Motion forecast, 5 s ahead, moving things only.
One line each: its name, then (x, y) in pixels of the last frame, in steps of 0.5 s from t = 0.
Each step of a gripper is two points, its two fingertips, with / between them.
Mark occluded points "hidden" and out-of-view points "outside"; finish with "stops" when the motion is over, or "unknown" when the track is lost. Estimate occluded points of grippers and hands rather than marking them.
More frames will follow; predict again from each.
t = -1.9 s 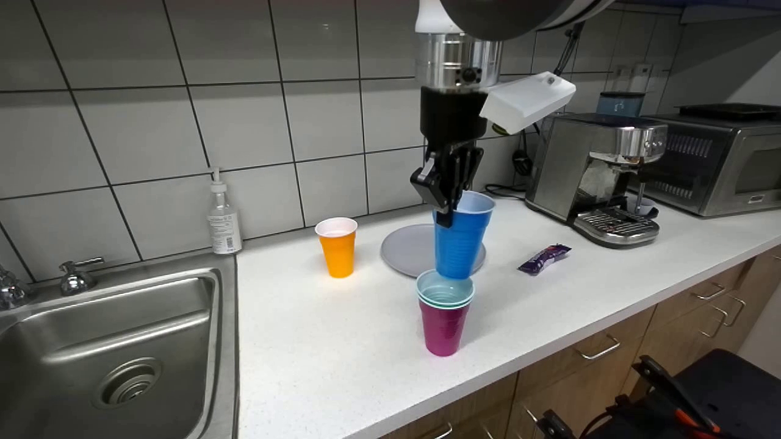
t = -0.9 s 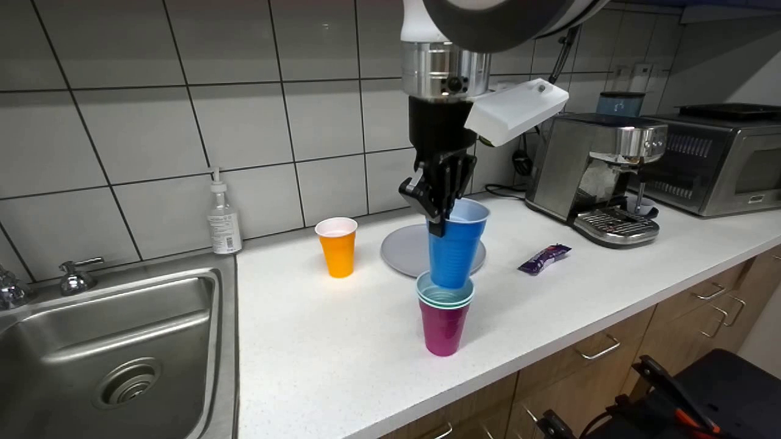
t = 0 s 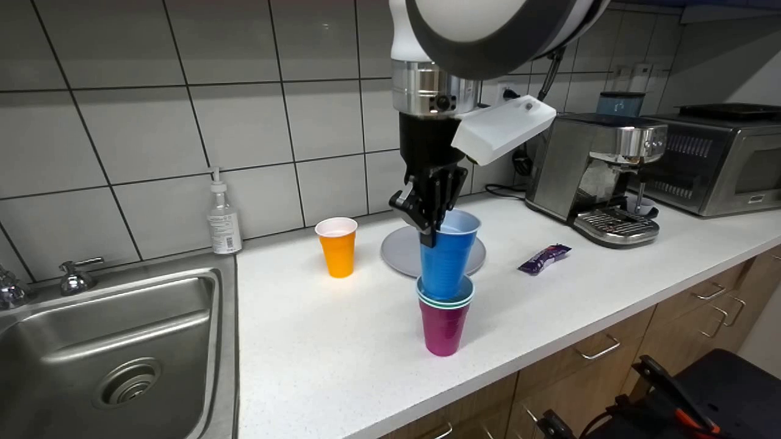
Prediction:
blue plastic cup: (447, 254) (447, 258) (446, 259) (444, 262) (442, 265) (444, 272) (444, 290) (444, 305) stops
gripper: (430, 241)/(428, 242) (430, 246)/(428, 247) (431, 247)/(429, 248) (427, 249)/(425, 251) (426, 255)/(424, 257) (428, 257)/(426, 259) (438, 250)/(419, 268) (446, 239)/(413, 271) (446, 238)/(413, 269) (442, 221)/(407, 248) (439, 208)/(405, 233)

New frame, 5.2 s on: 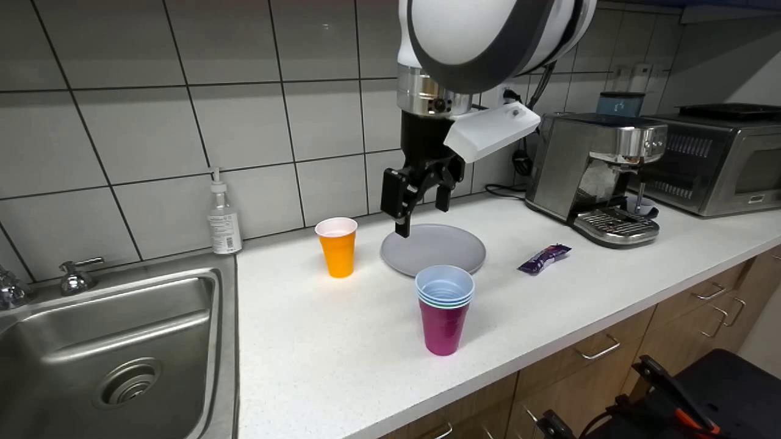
gripper: (438, 208)/(405, 233) (438, 208)/(405, 233) (438, 211)/(404, 236) (431, 216)/(398, 239) (418, 214)/(385, 236) (412, 213)/(378, 232) (407, 214)/(372, 231) (402, 208)/(366, 221) (395, 207)/(357, 219) (388, 214)/(349, 224) (384, 219)/(346, 229)

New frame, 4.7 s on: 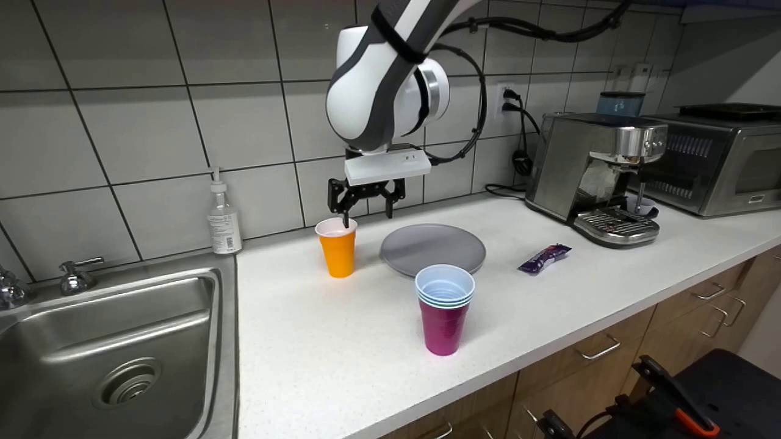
gripper: (386, 216)/(348, 226) (384, 221)/(345, 230) (380, 222)/(341, 230) (378, 221)/(340, 229) (378, 221)/(340, 229) (379, 222)/(341, 230) (376, 227)/(338, 233) (369, 231)/(341, 235) (360, 235)/(354, 236) (358, 231)/(356, 232) (361, 221)/(359, 221)

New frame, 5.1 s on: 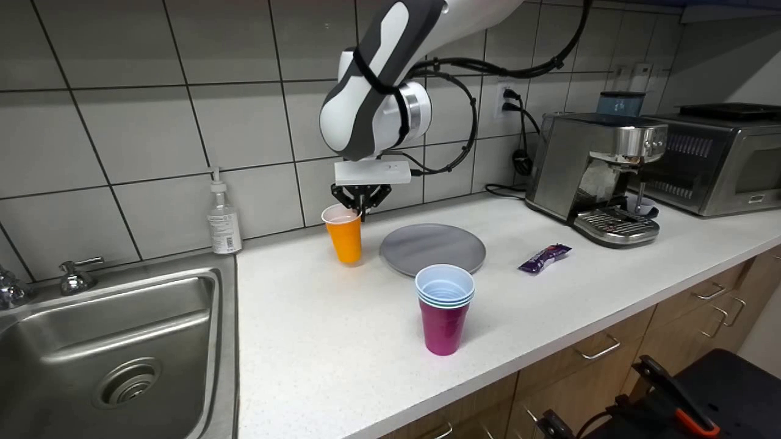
orange plastic cup: (345, 232) (352, 230) (366, 224) (380, 217) (386, 211) (386, 209) (399, 209) (411, 210) (422, 212) (428, 219) (436, 222)
gripper: (362, 220)/(360, 220) (369, 217)/(367, 217) (385, 214)/(383, 215) (399, 204)/(397, 204) (407, 197)/(404, 197) (407, 194)/(405, 194) (416, 186)/(414, 186) (433, 189)/(431, 189) (440, 193)/(438, 193) (445, 197)/(443, 197) (451, 199)/(449, 200)

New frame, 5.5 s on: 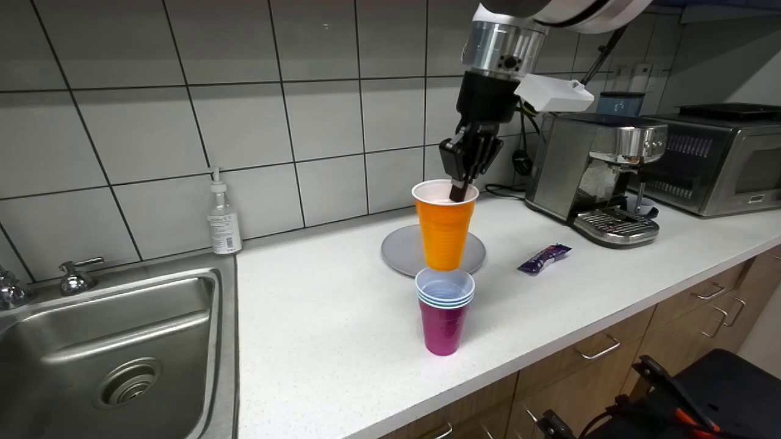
orange plastic cup: (444, 224) (449, 238) (448, 247) (444, 251) (440, 255) (438, 259) (441, 265) (442, 279) (445, 301) stops
gripper: (459, 199)/(457, 200) (464, 211)/(462, 211) (461, 220)/(460, 220) (457, 224)/(456, 224) (454, 228)/(453, 228) (452, 232)/(451, 233) (455, 237)/(453, 238) (458, 239)/(453, 242) (467, 231)/(445, 245) (475, 226)/(445, 245) (480, 218)/(446, 236)

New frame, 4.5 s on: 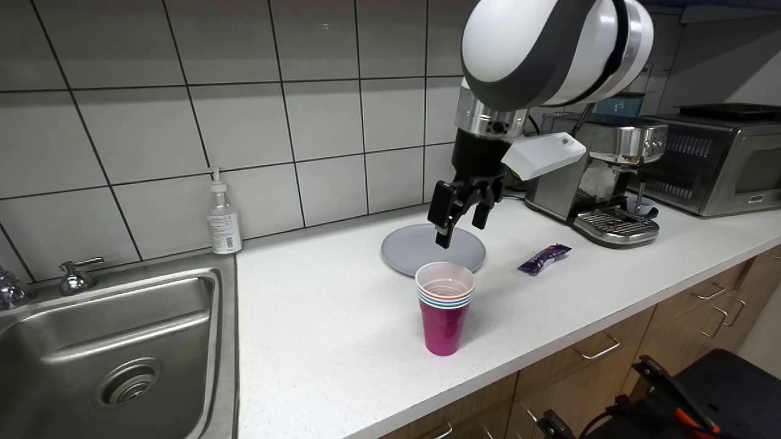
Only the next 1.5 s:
gripper: (475, 226)/(445, 245) (481, 217)/(446, 235) (489, 208)/(450, 225) (491, 208)/(451, 224)

